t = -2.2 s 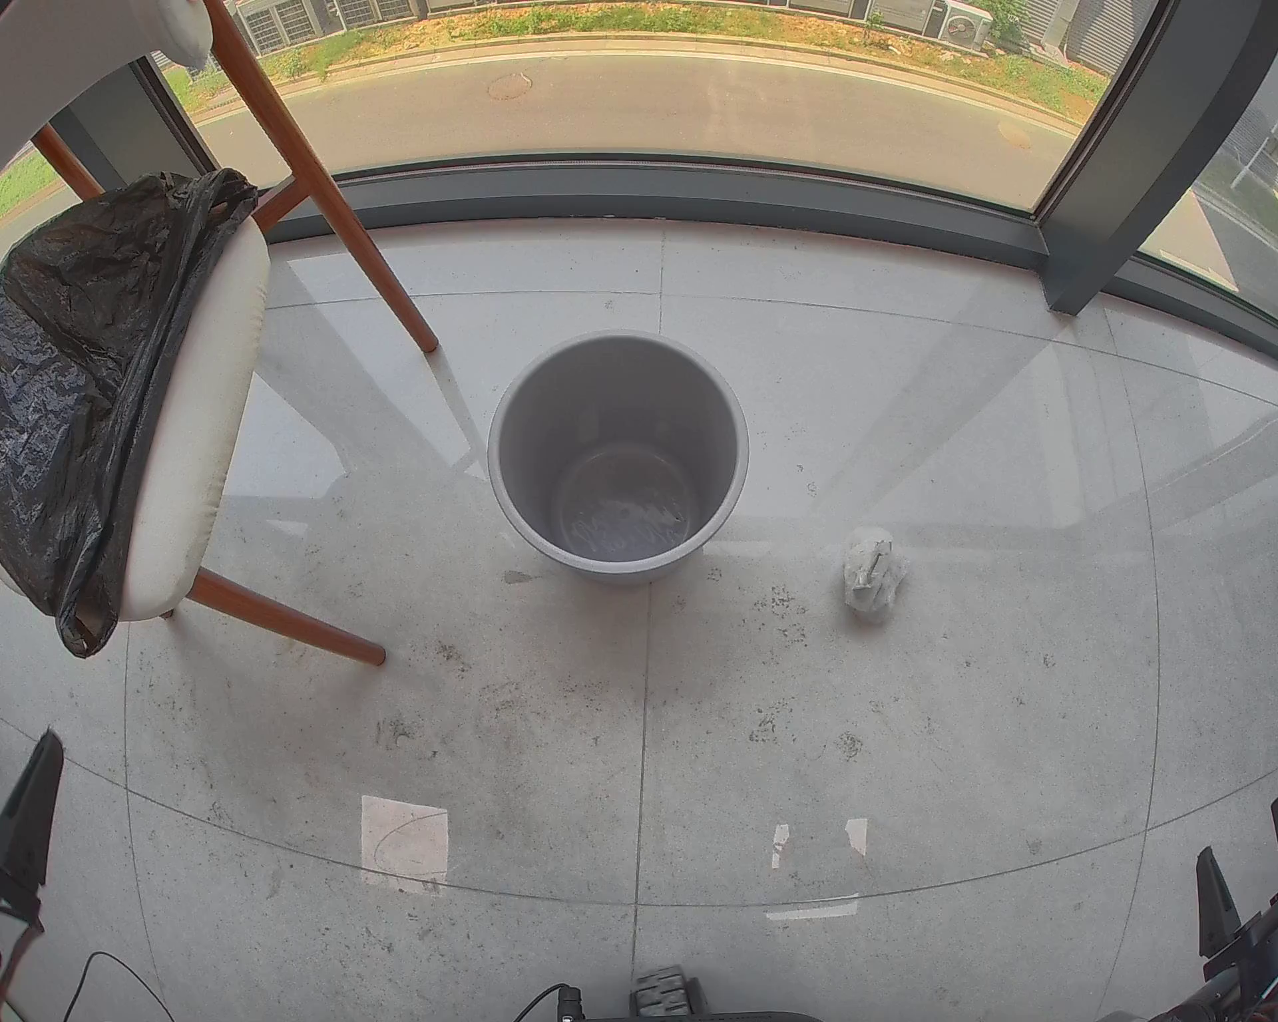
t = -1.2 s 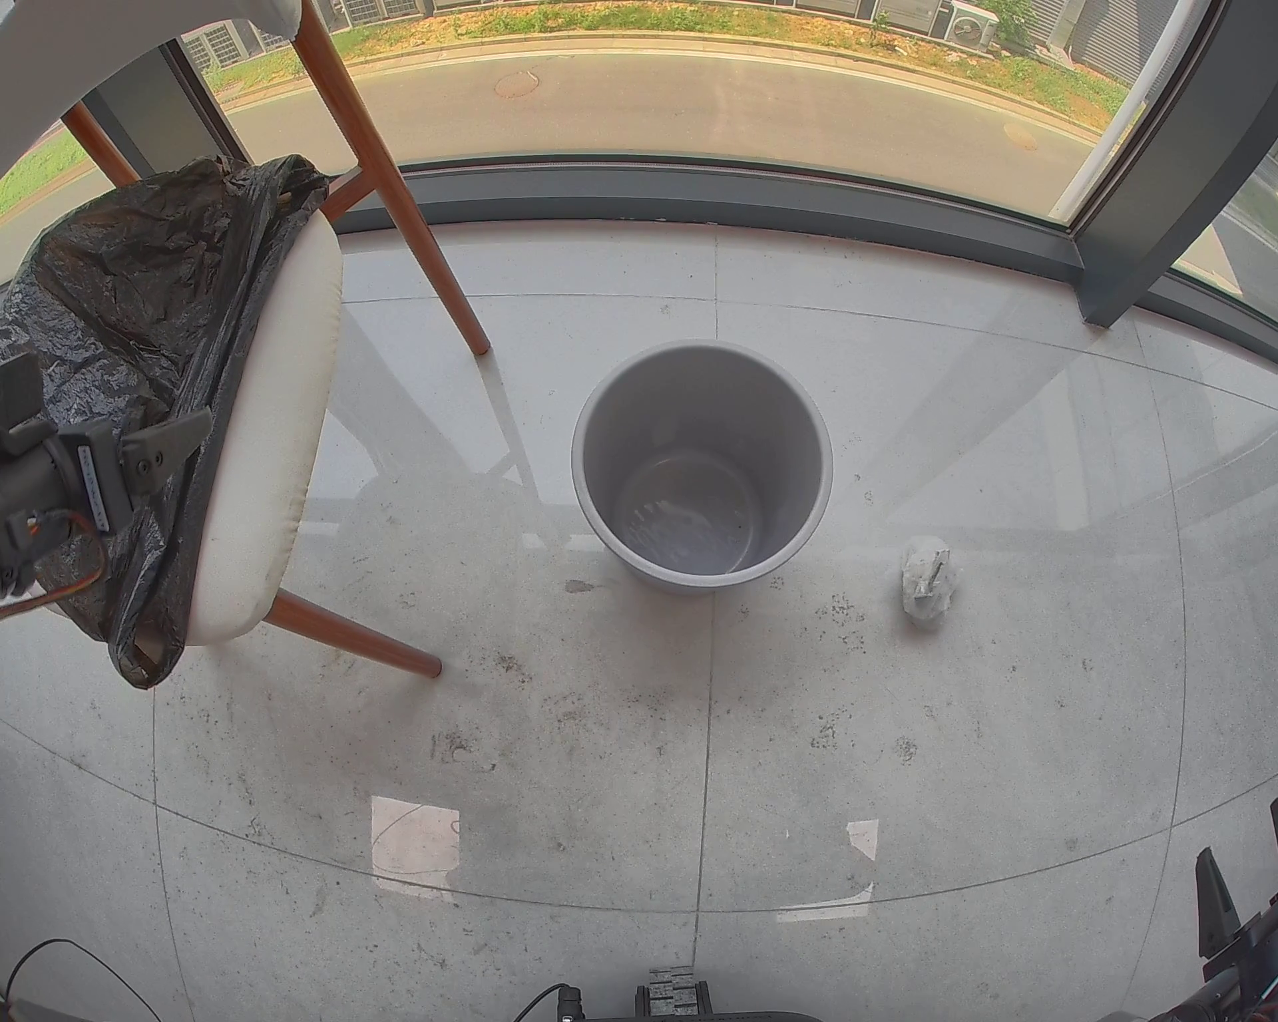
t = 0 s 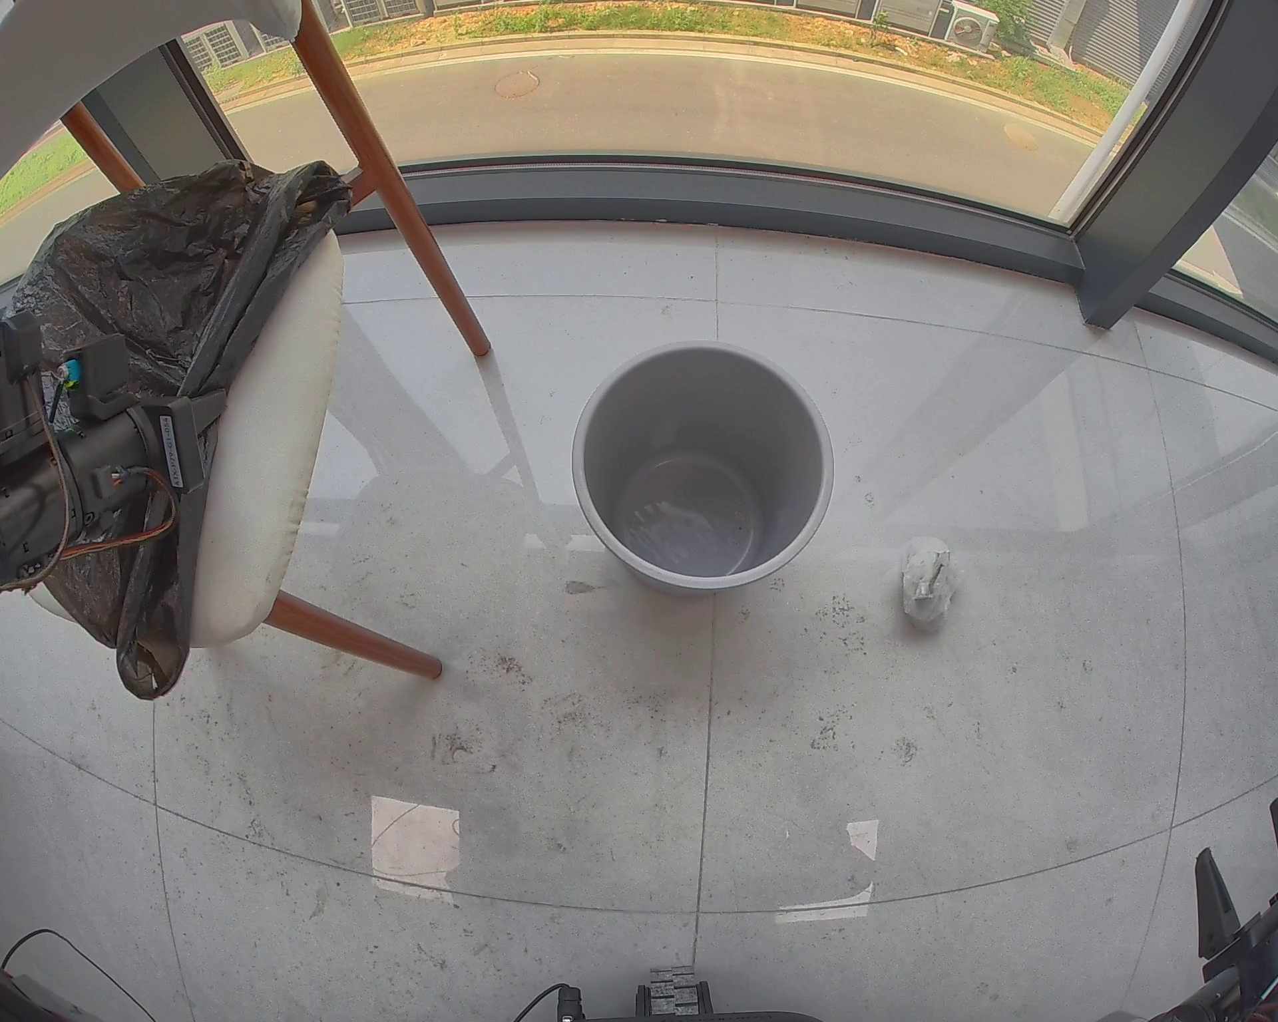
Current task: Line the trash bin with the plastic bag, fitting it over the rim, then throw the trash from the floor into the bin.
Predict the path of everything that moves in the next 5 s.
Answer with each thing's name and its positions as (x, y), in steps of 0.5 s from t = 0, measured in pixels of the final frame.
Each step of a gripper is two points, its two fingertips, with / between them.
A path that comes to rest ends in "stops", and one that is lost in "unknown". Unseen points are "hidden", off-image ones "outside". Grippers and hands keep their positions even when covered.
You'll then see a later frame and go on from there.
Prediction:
black plastic bag: (170, 395) (200, 386) (265, 374) (479, 364) (661, 397) (697, 413) (661, 410) (646, 406) (673, 432) (689, 447) (685, 438)
robot's left gripper: (217, 401)/(222, 400) (248, 386)/(249, 383) (295, 328)/(292, 323) (569, 297)/(569, 291) (728, 308)/(734, 305) (699, 407)/(705, 406) (598, 395)/(605, 395) (565, 380)/(572, 383) (619, 424)/(625, 429) (637, 452)/(643, 457) (644, 430)/(651, 434)
robot's right gripper: (1205, 851)/(1273, 807) (1205, 852)/(1272, 807) (1204, 852)/(1272, 807) (1205, 852)/(1272, 807) (1205, 852)/(1272, 807) (1204, 852)/(1272, 807) (1205, 852)/(1272, 807) (1204, 852)/(1272, 807) (1207, 849)/(1274, 805) (1258, 725)/(1277, 698) (1059, 425)/(1098, 490)

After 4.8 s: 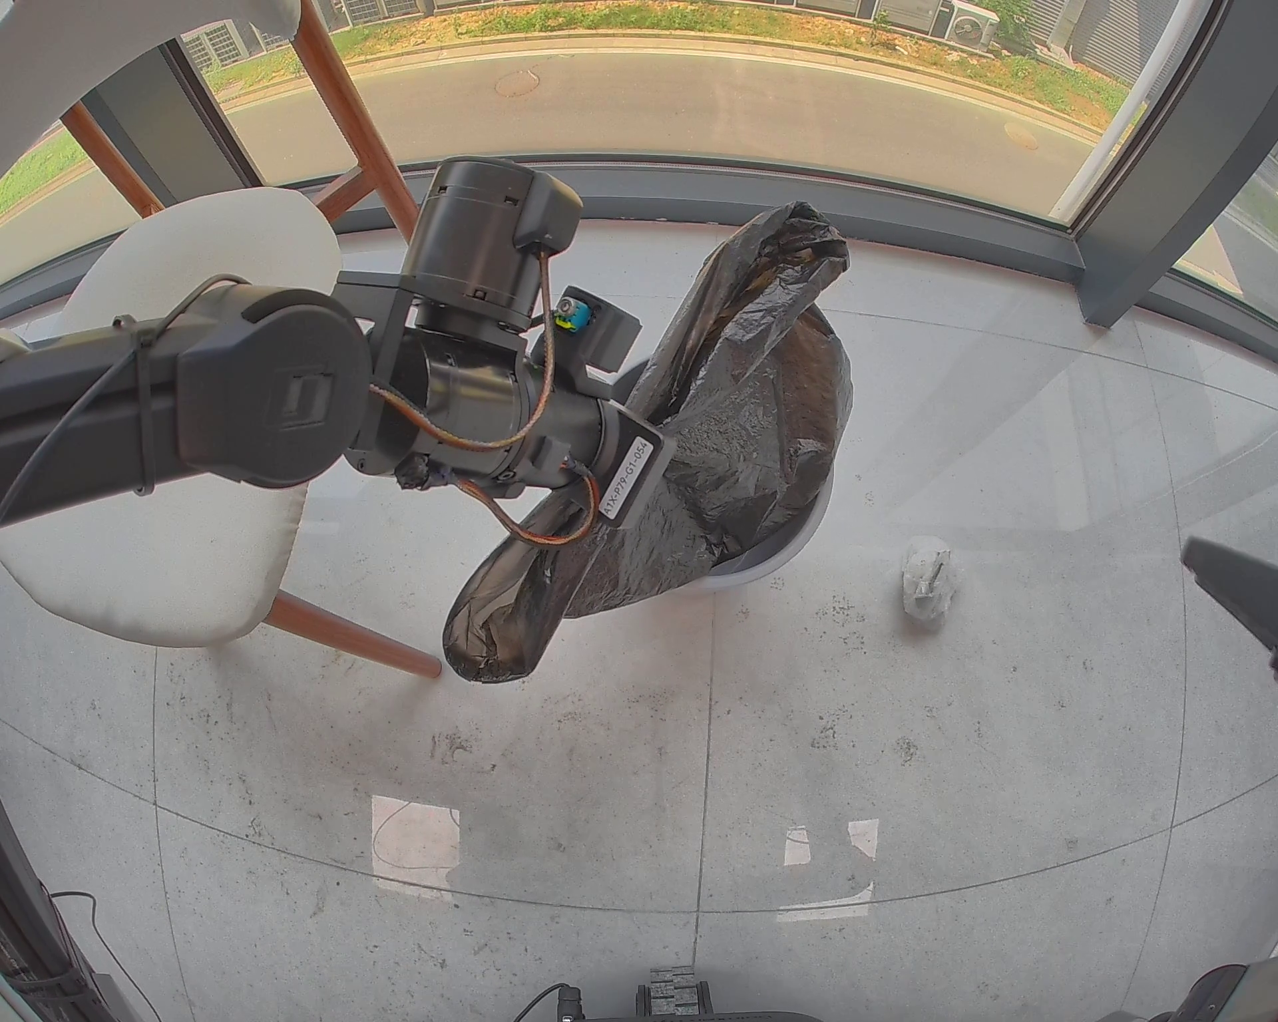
black plastic bag: (689, 447) (679, 423) (691, 509) (704, 594) (709, 632) (709, 638) (693, 647) (689, 665) (723, 638) (730, 635) (735, 641)
crumpled white trash: (927, 579) (929, 591) (932, 645) (935, 699) (937, 721) stops
robot's left gripper: (642, 448)/(649, 453) (645, 403)/(652, 406) (700, 469)/(708, 473) (704, 621)/(713, 624) (691, 659)/(700, 662) (695, 658)/(704, 662) (670, 683)/(679, 687) (645, 684)/(681, 700) (590, 667)/(735, 731) (581, 610)/(715, 650) (680, 659)/(686, 660)
robot's right gripper: (1191, 554)/(1205, 579) (831, 385)/(910, 464) (786, 473)/(873, 536) (840, 527)/(920, 582) (827, 485)/(904, 544) (750, 469)/(831, 520) (717, 535)/(722, 537) (701, 608)/(706, 609) (795, 536)/(799, 538) (807, 529)/(811, 531) (812, 528)/(817, 529)

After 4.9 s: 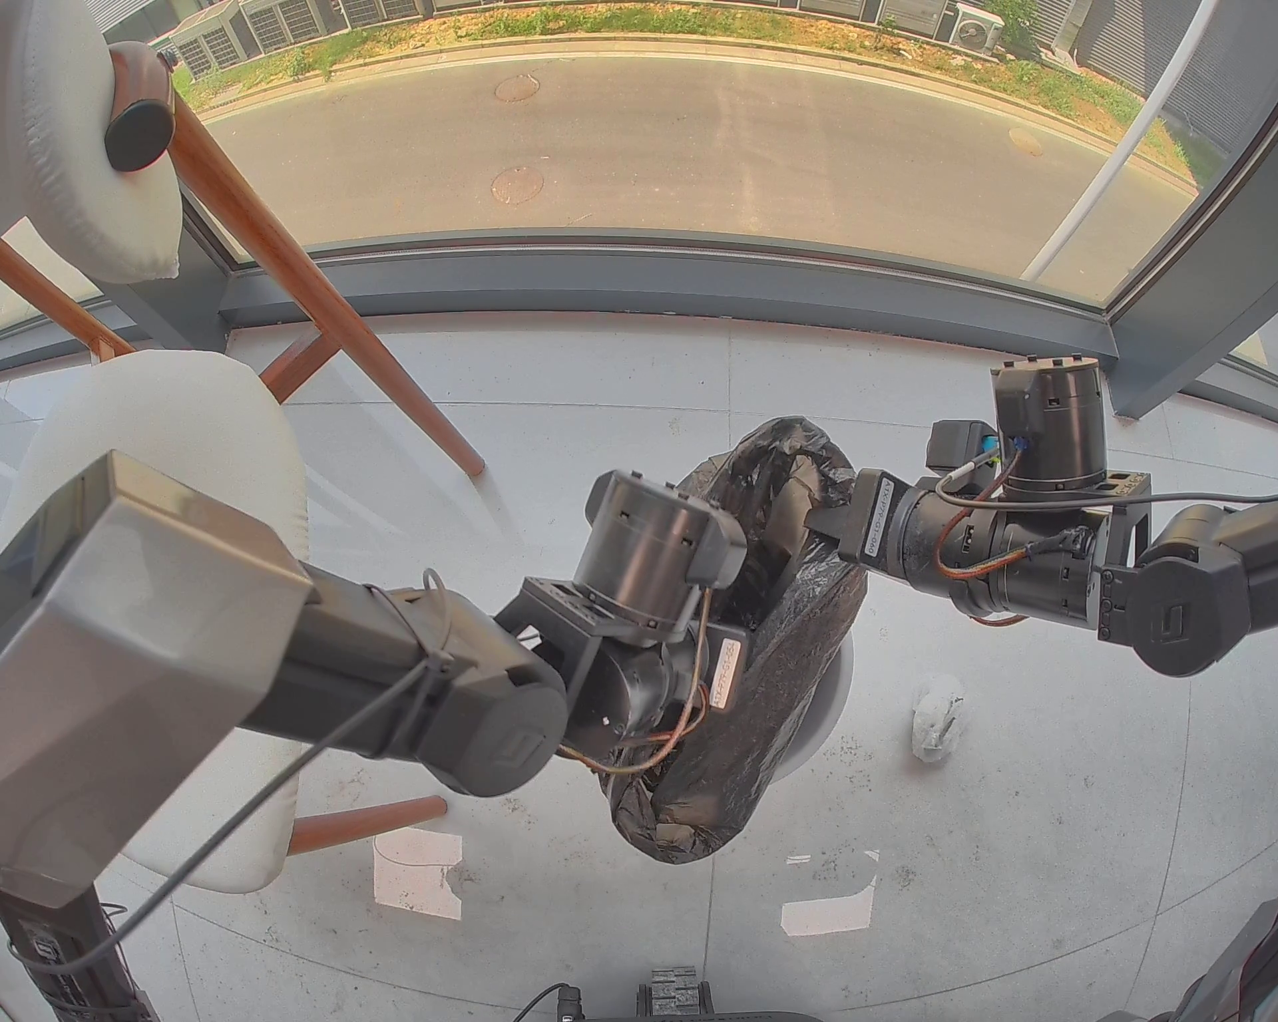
black plastic bag: (733, 635) (746, 668) (749, 649) (738, 640) (718, 636) (681, 640) (676, 642) (684, 636) (691, 631) (717, 637) (729, 644)
robot's left gripper: (686, 632)/(694, 634) (639, 677)/(644, 679) (652, 571)/(658, 572) (640, 556)/(645, 557) (591, 532)/(596, 533) (542, 568)/(547, 569) (544, 586)/(549, 586) (549, 591)/(554, 592) (555, 592)/(560, 593) (548, 607)/(553, 608) (549, 604)/(554, 605)
robot's right gripper: (809, 522)/(813, 524) (875, 588)/(878, 588) (868, 520)/(871, 520) (832, 558)/(896, 539) (885, 653)/(941, 614) (907, 700)/(962, 653) (775, 633)/(855, 619) (714, 660)/(798, 644) (772, 613)/(776, 613) (885, 622)/(888, 622) (868, 607)/(935, 602)

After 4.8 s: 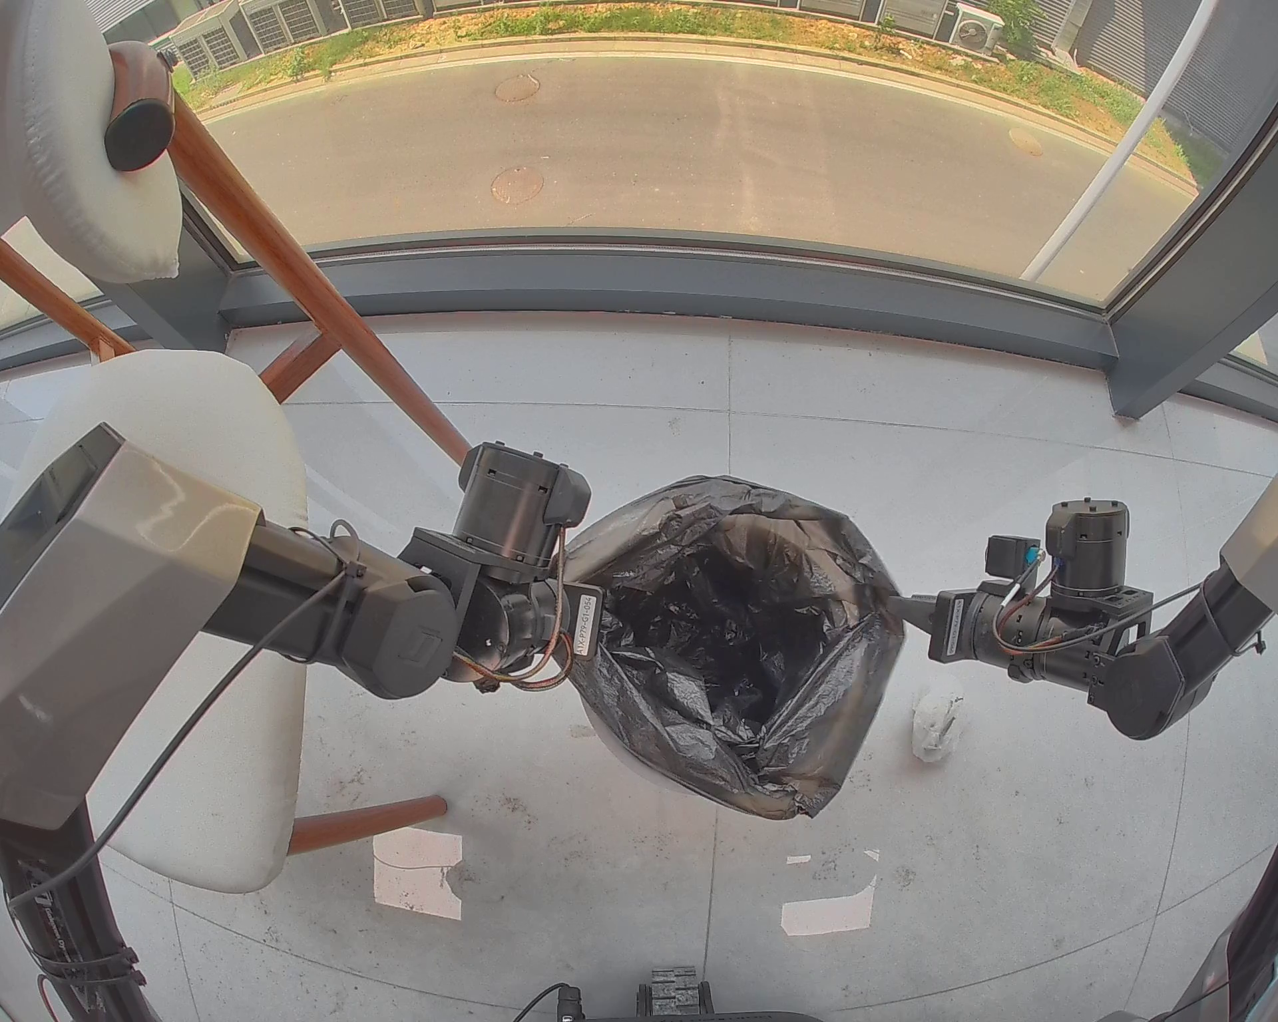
black plastic bag: (733, 641) (724, 648) (714, 655) stops
robot's left gripper: (550, 606)/(555, 607) (534, 609)/(542, 610) (470, 623)/(579, 647) (419, 523)/(552, 539) (380, 522)/(521, 547) (369, 527)/(509, 557) (368, 533)/(508, 564) stops
robot's right gripper: (890, 605)/(912, 604) (887, 637)/(957, 629) (924, 657)/(994, 647) (1004, 681)/(1070, 679) (973, 727)/(1038, 723) (924, 758)/(990, 750) (919, 728)/(983, 726) (919, 705)/(984, 705) (926, 704)/(990, 711) (958, 714)/(962, 714) (963, 704)/(966, 704)

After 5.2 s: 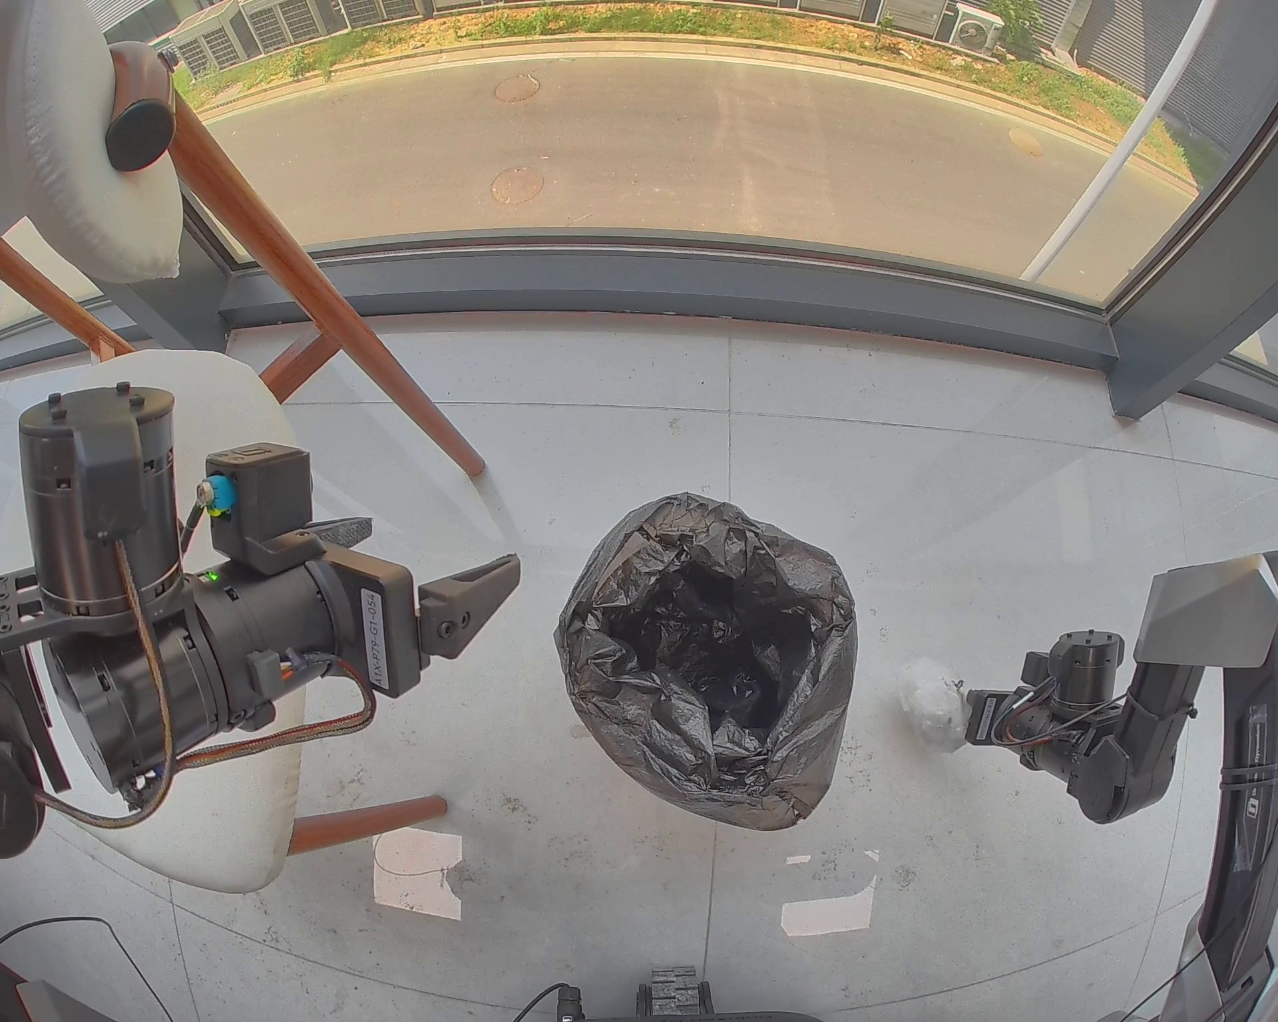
black plastic bag: (709, 659) (709, 659) (709, 659) (708, 645) (706, 603) (703, 548) (703, 537) stops
crumpled white trash: (933, 705) (921, 693) (909, 681) (903, 666) (901, 631) (897, 586) (898, 575) (905, 541) (891, 400) (808, 408) (739, 454)
robot's left gripper: (372, 532)/(511, 569) (355, 532)/(494, 570) (347, 526)/(486, 562) (340, 552)/(470, 594) (332, 553)/(461, 595) (296, 489)/(423, 508) (287, 485)/(413, 501) (283, 488)/(407, 505) (275, 475)/(401, 499) (259, 465)/(383, 487) (216, 452)/(334, 464)
robot's right gripper: (971, 699)/(974, 699) (994, 662)/(997, 662) (980, 617)/(1000, 617) (914, 609)/(985, 610) (905, 623)/(975, 624) (877, 611)/(947, 612) (870, 600)/(921, 599) (893, 573)/(898, 572) (907, 418)/(913, 417) (807, 442)/(814, 440) (777, 434)/(869, 405)

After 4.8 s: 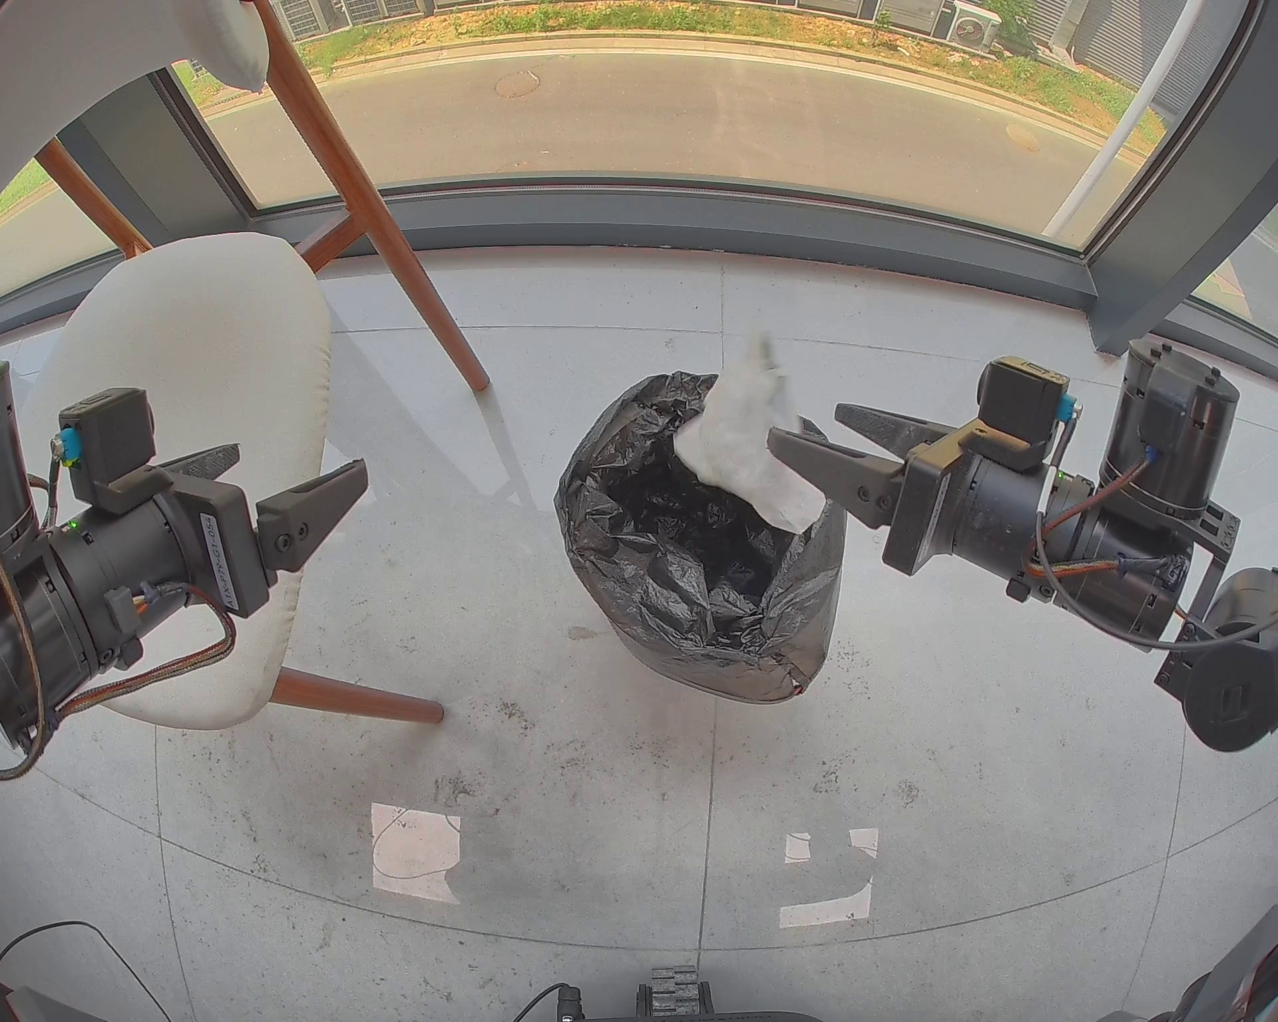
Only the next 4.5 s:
crumpled white trash: (749, 439) (725, 477) (700, 515) (681, 545) stops
robot's left gripper: (238, 457)/(359, 474) (107, 474)/(208, 471) (29, 738)/(114, 764) (69, 847)/(160, 899) (53, 855)/(138, 891) stops
robot's right gripper: (773, 439)/(839, 418) (944, 401)/(1023, 394) (1173, 606)/(1232, 592) (1176, 856)/(1243, 808) (1184, 865)/(1251, 813) (1203, 845)/(1269, 810) stops

